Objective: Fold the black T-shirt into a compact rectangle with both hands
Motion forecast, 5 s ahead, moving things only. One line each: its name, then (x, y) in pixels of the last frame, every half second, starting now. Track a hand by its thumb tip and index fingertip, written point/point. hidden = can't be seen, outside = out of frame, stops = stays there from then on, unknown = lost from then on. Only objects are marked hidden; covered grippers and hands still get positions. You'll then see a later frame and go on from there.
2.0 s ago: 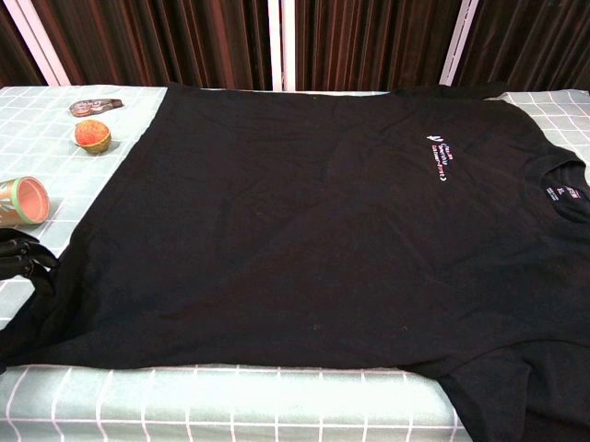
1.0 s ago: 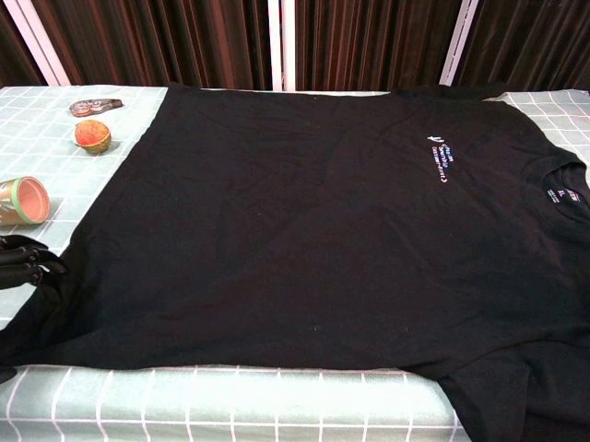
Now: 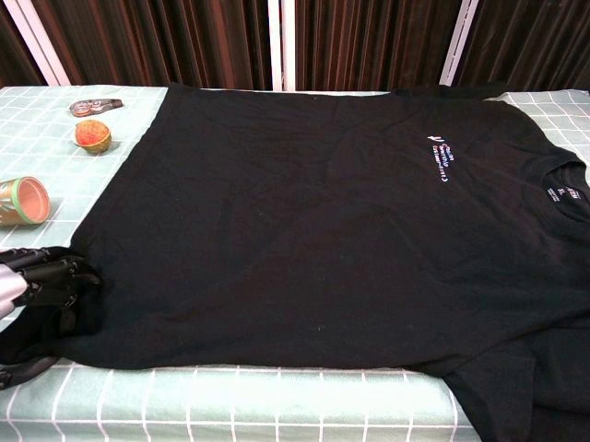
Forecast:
black T-shirt: (342, 238) (346, 232) (348, 226) (345, 230) (323, 212) (323, 189) (323, 168) (328, 171) (337, 179) stops
left robot hand: (61, 355)/(66, 331) (57, 313)/(57, 294) outside outside (40, 132)/(37, 115) (79, 96)/(88, 83) (92, 99)/(101, 87) (111, 115)/(118, 100) (127, 120)/(139, 105) (116, 125)/(129, 72) (93, 196)/(115, 137)
right robot hand: outside outside outside outside outside outside outside (575, 109)/(570, 94) (573, 123)/(552, 103) (562, 117)/(544, 49) outside

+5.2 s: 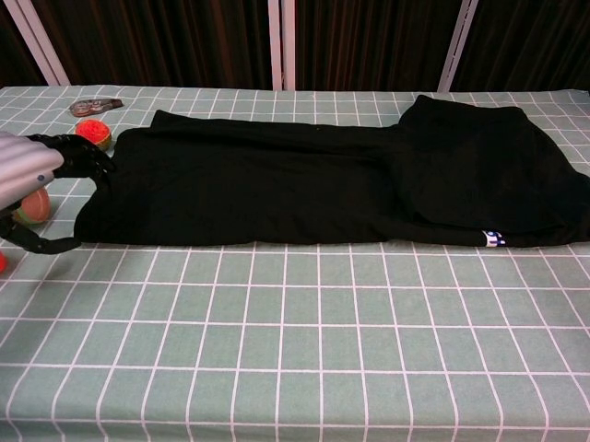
black T-shirt: (337, 180) (337, 180) (338, 181) (338, 181) (338, 181) (335, 205) (330, 232) (322, 244) stops
left robot hand: (80, 242)/(109, 190) (103, 247)/(128, 206) (114, 232)/(129, 215) (117, 229)/(129, 218) (116, 230)/(128, 219) (85, 255)/(98, 241) (53, 277)/(72, 251) (34, 264)/(71, 205) (4, 217)/(33, 155) (0, 227)/(13, 163) (0, 230)/(4, 167)
right robot hand: outside outside outside outside (588, 226)/(583, 203) outside outside outside outside (497, 129)/(490, 108) (481, 142)/(470, 131)

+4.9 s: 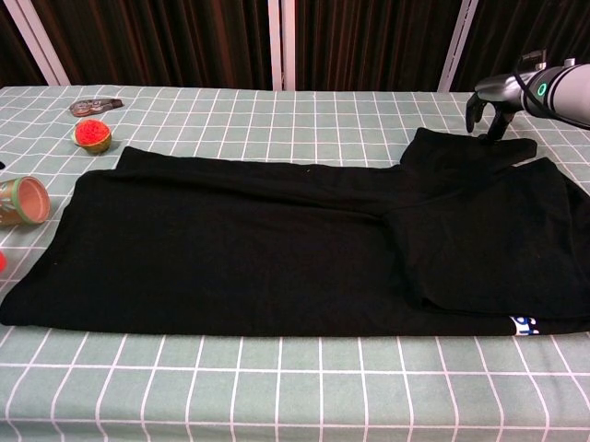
right robot hand: (481, 141)/(470, 130) (479, 148)/(467, 136) (476, 138)/(469, 123) (464, 115)/(456, 98) (472, 118)/(459, 97) (527, 178)/(508, 152) (544, 250)/(512, 210) (588, 170)/(532, 122) (529, 193)/(473, 163) (518, 190)/(493, 178) (533, 193)/(517, 181)

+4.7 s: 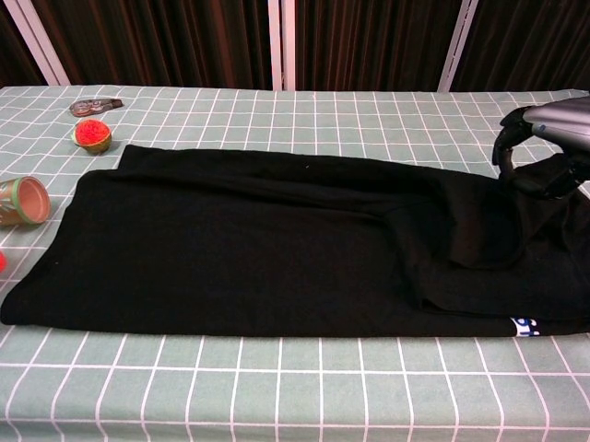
black T-shirt: (318, 247) (337, 252) (345, 254) stops
left robot hand: outside outside (0, 230)/(3, 169) outside outside (0, 203)/(30, 145) (19, 196)/(58, 142) (55, 203)/(102, 150) (81, 214)/(131, 163) (104, 218)/(155, 170) (118, 221)/(172, 174)
right robot hand: (518, 185)/(507, 177) (543, 198)/(524, 184) (561, 205)/(537, 186) (561, 204)/(544, 187) (582, 216)/(573, 195) outside outside outside outside outside outside

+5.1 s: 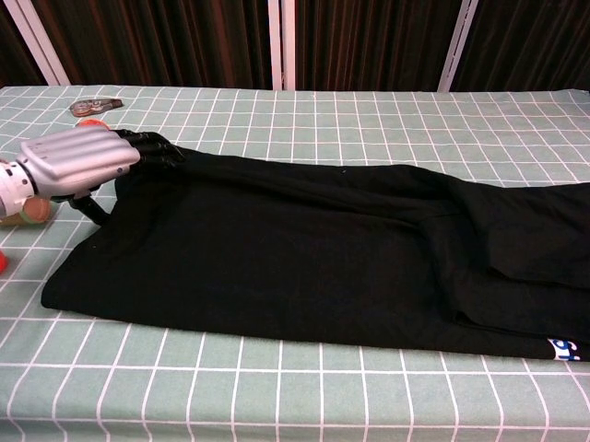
black T-shirt: (348, 254) (350, 253) (337, 255) (285, 243) (265, 233) (306, 232) (362, 238) (386, 246) (393, 250) stops
left robot hand: (120, 222)/(175, 175) (137, 220)/(187, 188) (131, 208)/(167, 186) (61, 155)/(89, 142) (58, 115)/(106, 101) (181, 99)/(243, 83) (346, 119)/(392, 109) (444, 159)/(479, 150) (458, 173)/(489, 150) (342, 107)/(384, 27) (118, 137)/(159, 42)

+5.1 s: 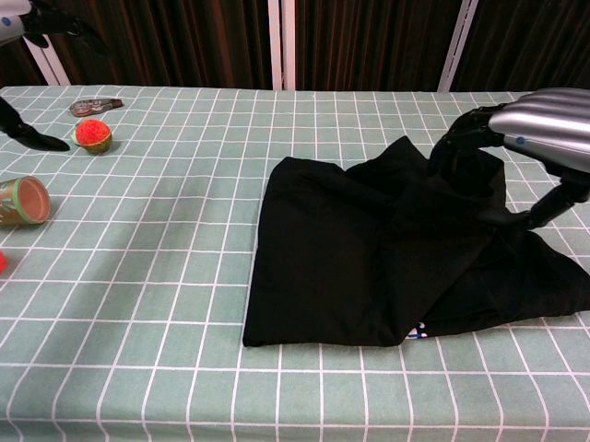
black T-shirt: (395, 250) (395, 251) (397, 251) (406, 250) (406, 250) (406, 250) (409, 249) (427, 240) (435, 236) stops
left robot hand: (68, 147)/(108, 52) (32, 148)/(68, 52) (29, 157)/(64, 65) (28, 168)/(63, 79) outside outside outside outside outside outside outside
right robot hand: (479, 216)/(442, 180) (439, 226)/(406, 189) (507, 208)/(486, 184) (583, 220)/(567, 194) (569, 162)/(532, 109) (479, 170)/(431, 128) (464, 184)/(429, 160) (482, 167)/(462, 141) (504, 167)/(463, 102) (503, 160)/(462, 104) (492, 175)/(449, 143)

